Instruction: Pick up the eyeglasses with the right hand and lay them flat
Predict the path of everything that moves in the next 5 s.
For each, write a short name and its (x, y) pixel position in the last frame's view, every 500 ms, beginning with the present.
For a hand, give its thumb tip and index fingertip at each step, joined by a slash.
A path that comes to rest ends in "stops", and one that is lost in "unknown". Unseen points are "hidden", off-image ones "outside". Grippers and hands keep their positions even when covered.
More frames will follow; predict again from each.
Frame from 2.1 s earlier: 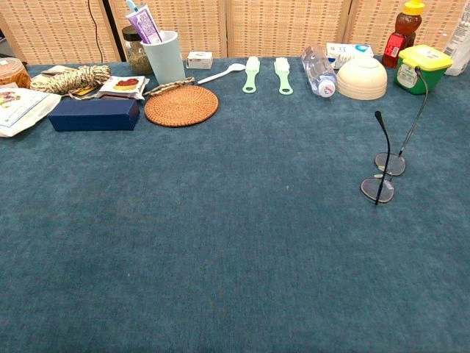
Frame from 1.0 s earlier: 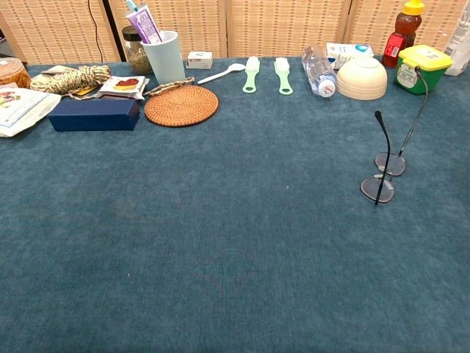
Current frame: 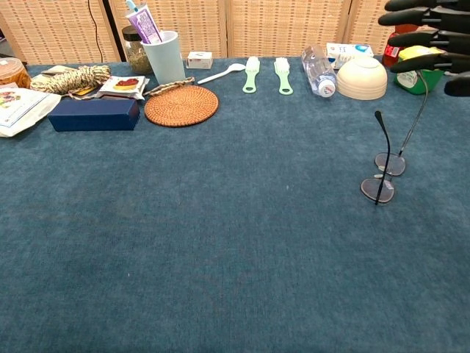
thin-framed eyeglasses: (389, 159) (389, 159) (389, 159) (395, 157) (412, 154) (424, 153) (433, 154) (441, 157) stops
black and white robot hand: (446, 89)/(386, 7) (398, 117)/(316, 31) (339, 183)/(286, 90) (339, 190)/(310, 110) (380, 176)/(361, 103) (413, 151)/(400, 89) (433, 144)/(422, 93) (450, 152)/(441, 110) (460, 168)/(435, 120) (468, 181)/(442, 131) (469, 196)/(445, 145)

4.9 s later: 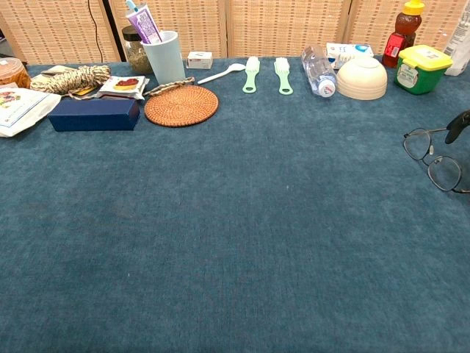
thin-framed eyeglasses: (442, 157) (442, 157) (442, 157) (421, 164) (397, 167) (397, 167) (397, 167) (397, 167) (423, 163) (433, 167) (433, 166)
black and white robot hand: (469, 194)/(446, 143) (469, 204)/(441, 154) (469, 215)/(437, 169) (452, 215)/(408, 172) (427, 211)/(380, 168) (424, 179)/(378, 130) (389, 186)/(342, 140) (399, 189)/(355, 147) (428, 185)/(386, 143) (463, 174)/(419, 131) (468, 205)/(445, 159)

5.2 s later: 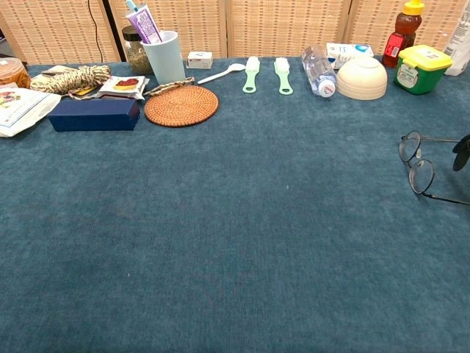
thin-framed eyeglasses: (433, 166) (431, 167) (426, 171) (420, 168) (417, 167) (417, 167) (418, 168) (421, 169) (427, 169) (430, 168) (431, 166)
black and white robot hand: (469, 217)/(455, 170) (465, 224)/(427, 177) (454, 215)/(404, 167) (444, 200)/(399, 143) (424, 189)/(385, 127) (398, 192)/(368, 130) (397, 195)/(371, 134) (403, 199)/(378, 137) (414, 202)/(389, 143) (421, 202)/(396, 150) (424, 200)/(400, 153)

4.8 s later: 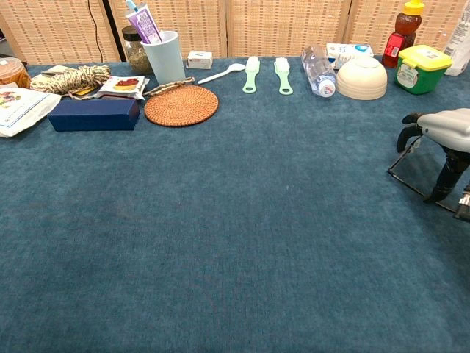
black and white robot hand: (424, 201)/(399, 152) (424, 199)/(401, 155) (419, 196)/(403, 160) (419, 191)/(407, 160) (416, 185)/(407, 160) (415, 177)/(412, 158) (419, 168)/(409, 145) (452, 157)/(431, 128) outside outside outside

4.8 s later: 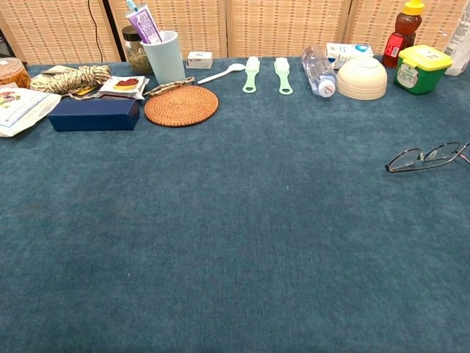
black and white robot hand: outside outside outside outside outside outside (469, 235)/(469, 215) (449, 210)/(441, 187) (454, 191)/(427, 159) (462, 178)/(421, 140) (469, 186)/(434, 149)

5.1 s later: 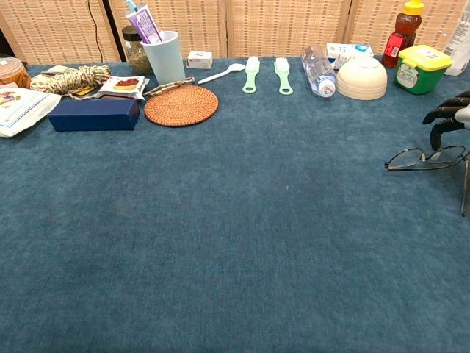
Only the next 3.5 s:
thin-framed eyeglasses: (433, 163) (433, 164) (437, 172) (432, 175) stops
black and white robot hand: (469, 187)/(436, 150) (465, 189)/(435, 159) (458, 187)/(439, 162) (446, 183)/(436, 159) (452, 176)/(426, 143) outside outside outside

